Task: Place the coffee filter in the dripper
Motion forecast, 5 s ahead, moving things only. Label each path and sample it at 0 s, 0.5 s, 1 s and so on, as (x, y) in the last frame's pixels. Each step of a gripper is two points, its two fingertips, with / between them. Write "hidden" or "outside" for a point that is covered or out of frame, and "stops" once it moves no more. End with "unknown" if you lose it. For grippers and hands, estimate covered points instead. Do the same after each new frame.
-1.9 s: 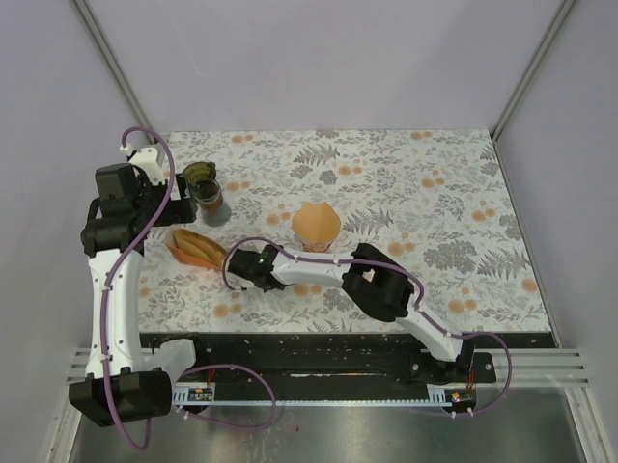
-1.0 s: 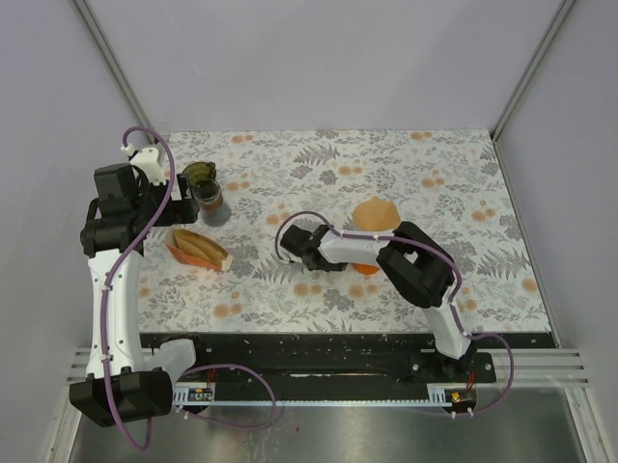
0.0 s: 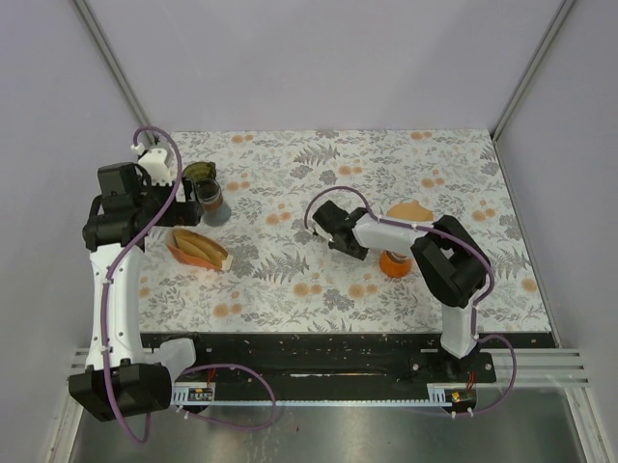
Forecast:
grey glass carafe: (212, 204) (212, 204) (210, 200) (213, 200) (254, 223) (288, 251) (296, 259) stops
dark green dripper: (200, 179) hidden hidden hidden (198, 167) (198, 167) (198, 167) (198, 167) (198, 167) hidden hidden
robot's left gripper: (170, 208)/(203, 209) (200, 189)/(221, 196) (207, 185)/(222, 191) (222, 195)/(222, 195) (260, 214)/(260, 214) (289, 258)/(289, 258) (301, 263)/(301, 263) (299, 246)/(306, 268) (245, 169)/(268, 186) (204, 159)/(229, 172) (198, 162)/(216, 172)
robot's right gripper: (366, 251)/(370, 242) (324, 241)/(333, 222) (319, 244)/(334, 219) (322, 248)/(337, 223) (331, 238)/(355, 211) (360, 206)/(394, 187) (373, 214)/(408, 195) (378, 215)/(412, 196) (379, 216)/(414, 195) (377, 222)/(410, 201) (376, 228)/(408, 206)

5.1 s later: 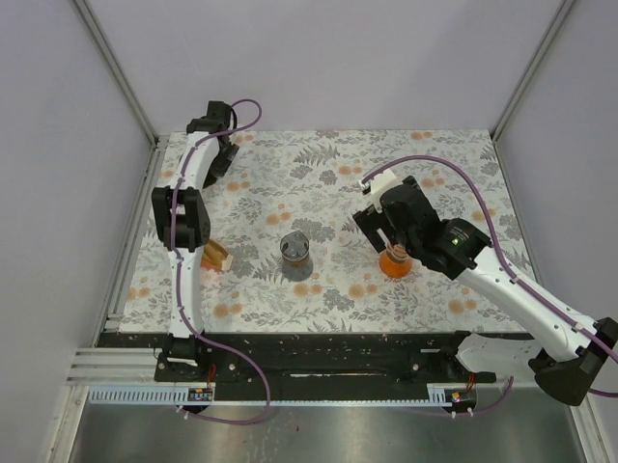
dark green dripper: hidden (205, 173) (210, 174) (262, 207) (285, 227) (292, 234) (293, 234) hidden hidden (295, 235) (295, 235)
robot's left gripper: (196, 165)/(214, 175) (207, 178)/(215, 183) (214, 183)/(216, 183) (264, 204)/(265, 206) (291, 250)/(292, 252) (297, 246)/(298, 248) (296, 248)/(296, 250) (292, 233)/(298, 264) (236, 195)/(259, 229) (199, 230)/(212, 243) (210, 243)/(215, 252)
robot's right gripper: (376, 228)/(408, 206) (374, 229)/(406, 206) (374, 229)/(405, 207) (373, 225)/(406, 205) (385, 216)/(423, 199) (388, 218)/(425, 201) (387, 221)/(424, 204) (387, 222)/(423, 205) (379, 225)/(414, 206) (363, 224)/(395, 203) (364, 233)/(393, 209)

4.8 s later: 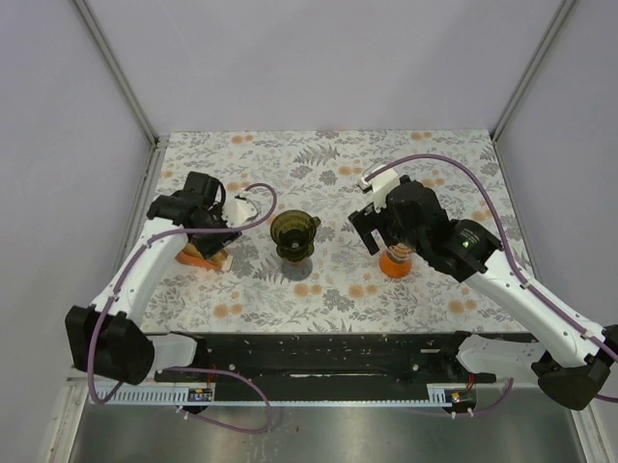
brown paper coffee filter: (199, 246) (199, 246) (199, 246) (199, 246) (199, 246) (198, 244) (201, 236) (211, 222) (232, 214) (248, 221) (259, 220)
robot's left gripper: (208, 241)/(216, 253) (194, 236)/(199, 247) (201, 242)/(202, 248) (200, 247)/(201, 253) (200, 251)/(201, 255) (200, 253)/(200, 253) (199, 245)/(199, 245) (206, 215)/(206, 215) (223, 219)/(223, 219) (241, 226)/(241, 226) (243, 228)/(243, 228)
robot's right gripper: (363, 230)/(394, 207) (364, 236)/(394, 212) (366, 238)/(396, 214) (366, 238)/(396, 214) (366, 239)/(396, 215) (366, 239)/(395, 215) (363, 240)/(392, 216) (337, 225)/(364, 199) (266, 214)/(282, 189) (243, 228)/(252, 206) (247, 220)/(247, 220)

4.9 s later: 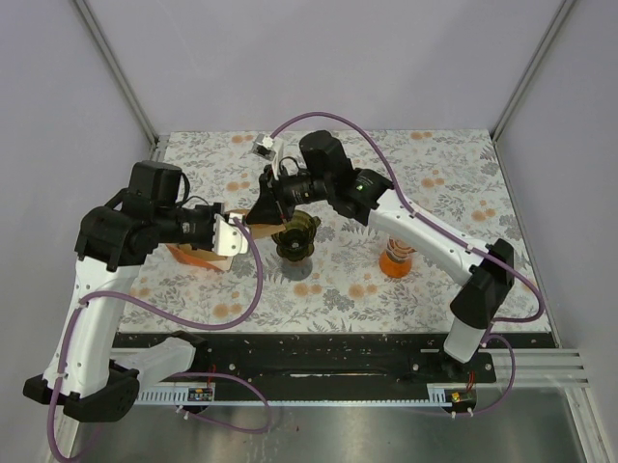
brown paper coffee filter: (255, 225) (275, 199) (292, 176) (283, 180) (274, 185) (268, 192) (271, 204) (274, 204) (287, 208) (299, 218) (290, 224)
robot's left gripper: (243, 228)/(243, 228) (240, 203)/(247, 228) (235, 169)/(263, 182) (257, 176)/(276, 172) (266, 184)/(275, 182) (263, 193)/(263, 193) (262, 194)/(262, 194) (254, 191)/(254, 191) (244, 188)/(263, 197) (234, 178)/(265, 194) (242, 193)/(271, 206)
robot's right gripper: (246, 221)/(247, 219) (266, 204)/(266, 204) (300, 173)/(300, 173) (290, 183)/(290, 183) (286, 181)/(286, 181) (298, 180)/(298, 180) (279, 196)/(292, 183) (293, 190)/(293, 190) (305, 192)/(305, 192) (312, 211)/(312, 211) (294, 216)/(294, 216)

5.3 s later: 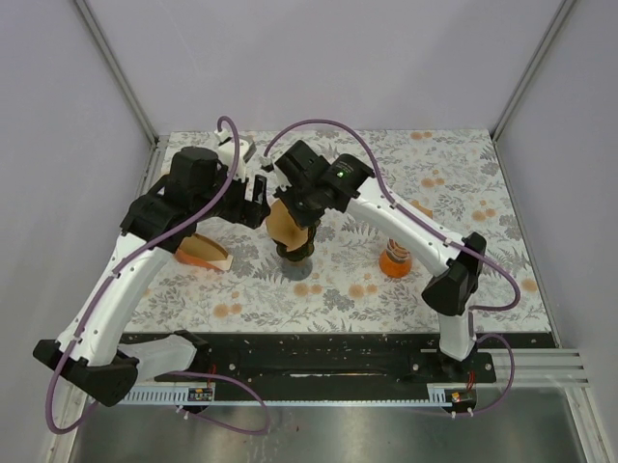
robot's left gripper: (241, 198)/(269, 209) (250, 208)/(274, 217) (264, 212)/(271, 215) (271, 210)/(275, 211) (273, 205)/(276, 207) (277, 206)/(279, 207) (274, 218)/(275, 219) stops
robot's right gripper: (298, 223)/(298, 223) (298, 226)/(298, 226) (299, 229)/(303, 226) (294, 233)/(307, 223) (294, 232)/(313, 217) (298, 230)/(319, 210) (289, 206)/(311, 183) (288, 243)/(294, 215) (289, 263)/(289, 231) (291, 252)/(291, 245) (291, 247)/(291, 244)

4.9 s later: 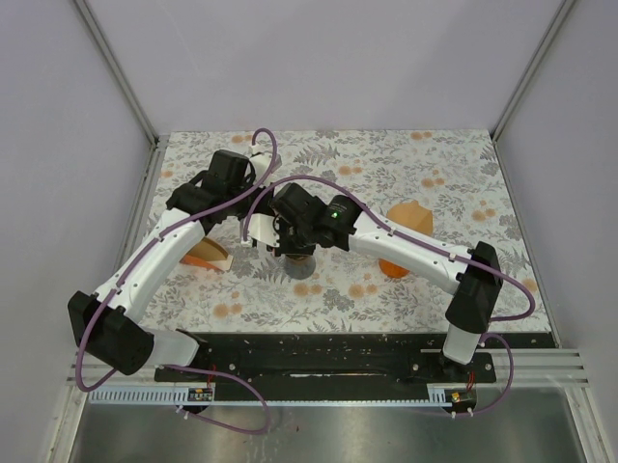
robot's left gripper: (274, 220)/(276, 220) (274, 220)/(276, 221) (274, 220)/(276, 221) (273, 220)/(275, 221) (273, 220)/(275, 221) (272, 220)/(276, 222) (267, 217)/(278, 222) (265, 216)/(280, 223) (262, 206)/(282, 216) (255, 205)/(274, 210) (255, 219)/(273, 217)
robot's right gripper: (291, 247)/(291, 244) (291, 261)/(291, 238) (280, 263)/(281, 229) (293, 227)/(304, 210) (302, 221)/(318, 206) (302, 224)/(319, 211) (298, 226)/(316, 210) (298, 220)/(317, 202) (298, 210)/(318, 191) (293, 206)/(293, 206) (294, 235)/(294, 235)

